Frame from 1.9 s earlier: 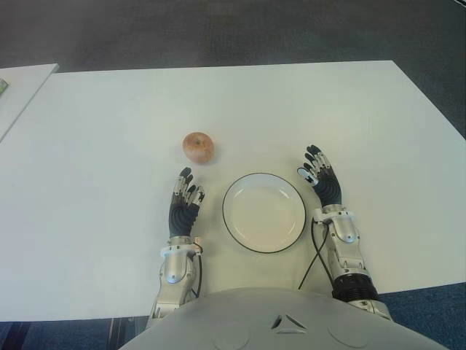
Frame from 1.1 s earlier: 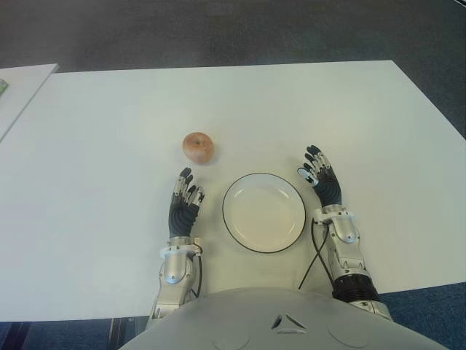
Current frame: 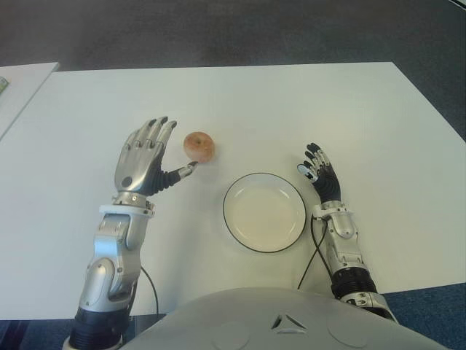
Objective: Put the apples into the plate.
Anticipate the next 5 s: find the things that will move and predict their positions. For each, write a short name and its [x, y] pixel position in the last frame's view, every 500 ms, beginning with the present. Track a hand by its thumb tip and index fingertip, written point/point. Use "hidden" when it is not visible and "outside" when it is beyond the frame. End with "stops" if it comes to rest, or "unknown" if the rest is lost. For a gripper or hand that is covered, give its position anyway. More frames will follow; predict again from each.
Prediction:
left robot hand: [197, 163]/[175, 122] [202, 158]/[189, 115] [207, 149]/[197, 112] [210, 151]/[202, 118] [213, 153]/[204, 121] [215, 154]/[206, 123] [217, 155]/[208, 125] [221, 156]/[210, 126] [222, 158]/[210, 130] [224, 157]/[211, 131] [224, 154]/[210, 131]
right robot hand: [298, 166]/[312, 144] [299, 163]/[312, 141] [298, 163]/[312, 140] [300, 162]/[313, 141] [301, 162]/[314, 141] [301, 162]/[314, 140] [301, 163]/[315, 140] [303, 163]/[317, 141] [305, 163]/[320, 141] [307, 165]/[321, 142] [309, 164]/[323, 142]

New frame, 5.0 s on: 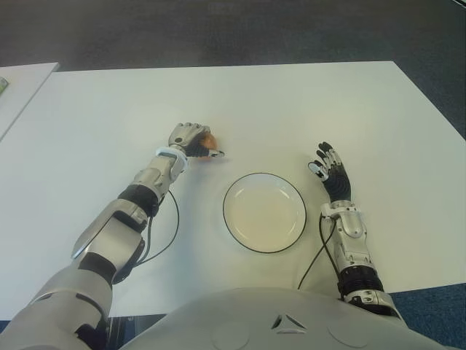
red apple: [202, 147] [203, 146] [205, 145] [210, 135] [216, 124] [255, 149] [276, 174] [274, 186] [271, 198] [268, 203] [268, 209]
left robot hand: [224, 154]/[210, 131] [225, 155]/[212, 130] [226, 155]/[213, 129] [233, 148]/[219, 117] [239, 141]/[224, 104] [277, 171]/[266, 129] [296, 200]/[290, 155] [293, 211]/[289, 167] [289, 224]/[286, 181] [286, 230]/[284, 187] [286, 235]/[285, 192]

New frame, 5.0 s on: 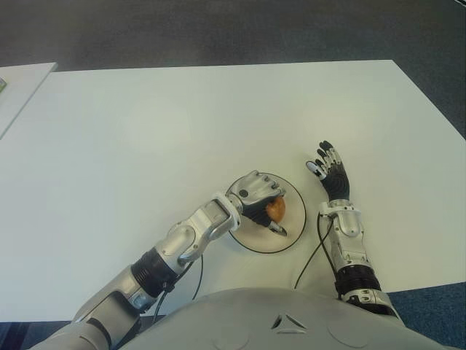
left robot hand: [286, 235]/[285, 192] [289, 234]/[285, 192] [291, 234]/[285, 191] [293, 233]/[286, 189] [292, 229]/[291, 180] [292, 221]/[290, 168] [266, 191]/[253, 146] [230, 175]/[213, 142] [197, 178]/[185, 155] [179, 176]/[168, 158] [182, 168]/[171, 148]
right robot hand: [307, 163]/[324, 141] [306, 162]/[323, 141] [305, 161]/[321, 140] [304, 160]/[320, 139] [304, 159]/[321, 139] [306, 159]/[322, 139] [306, 160]/[322, 139] [304, 161]/[320, 139] [302, 161]/[318, 140] [300, 163]/[315, 141] [297, 172]/[310, 145]

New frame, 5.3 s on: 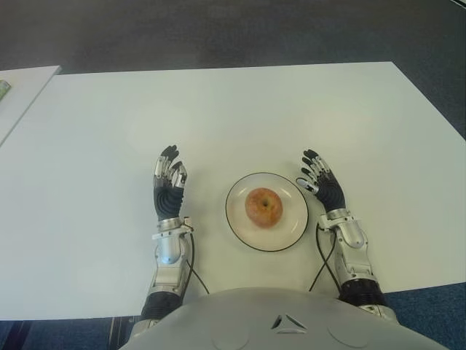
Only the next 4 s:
left robot hand: [182, 166]/[175, 146] [184, 168]/[174, 144] [188, 194]/[176, 170] [190, 211]/[177, 190] [191, 210]/[180, 189] [195, 210]/[186, 188] [199, 209]/[191, 188] [199, 209]/[192, 186] [197, 208]/[191, 184]
right robot hand: [296, 180]/[308, 150] [301, 192]/[312, 160] [301, 204]/[311, 168] [300, 209]/[309, 174] [298, 203]/[306, 169] [296, 197]/[304, 165] [294, 190]/[302, 160] [294, 185]/[303, 156] [295, 182]/[306, 153]

